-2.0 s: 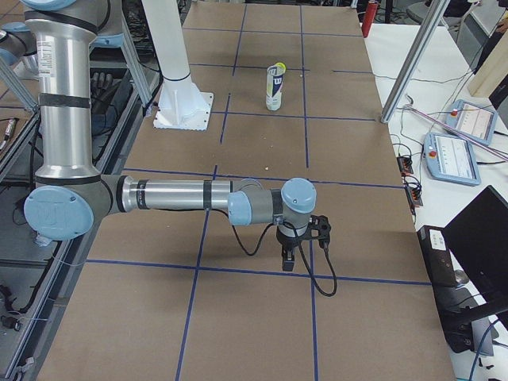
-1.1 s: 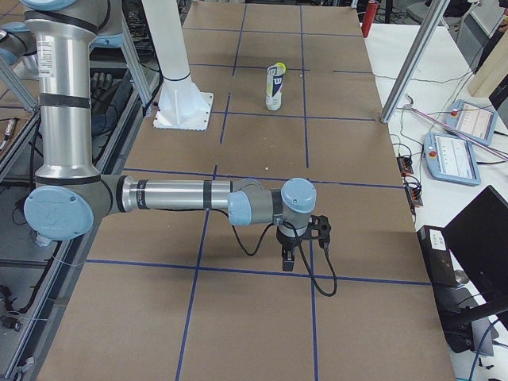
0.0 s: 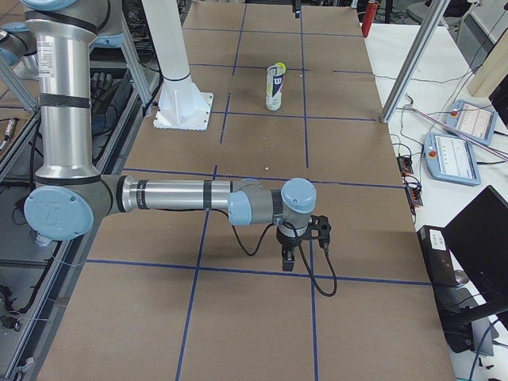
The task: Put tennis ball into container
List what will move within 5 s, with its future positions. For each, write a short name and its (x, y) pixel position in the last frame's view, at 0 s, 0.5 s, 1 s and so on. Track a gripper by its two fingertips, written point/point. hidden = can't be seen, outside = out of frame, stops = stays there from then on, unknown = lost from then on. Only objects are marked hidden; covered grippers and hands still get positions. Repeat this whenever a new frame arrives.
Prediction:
yellow tennis ball: (279, 68) (279, 68) (279, 68) (279, 68) (279, 68) (279, 68) (279, 67) (279, 49) (279, 31) (279, 29) (280, 42)
left gripper: (298, 18)/(297, 14) (293, 34)/(293, 30) (289, 50)/(288, 46) (285, 63)/(285, 60) (284, 68)/(284, 64) (282, 71)/(282, 67) (279, 70)/(279, 66) (279, 51)/(279, 48) (279, 33)/(279, 29) (279, 30)/(279, 27) (280, 43)/(280, 39)

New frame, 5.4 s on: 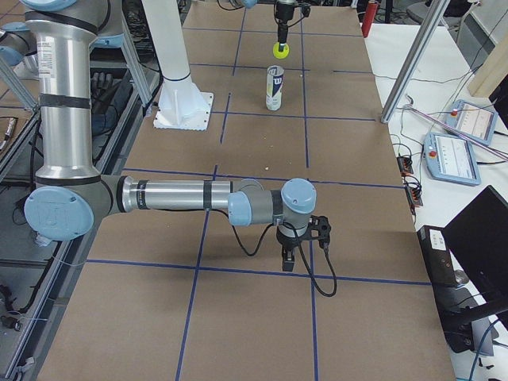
yellow tennis ball: (281, 51) (279, 62) (276, 73) stops
left gripper: (281, 52)/(281, 48) (279, 55)/(280, 51) (277, 58)/(278, 53) (279, 54)/(280, 49) (283, 48)/(283, 43) (287, 33)/(287, 29) (291, 18)/(291, 14) outside outside outside outside

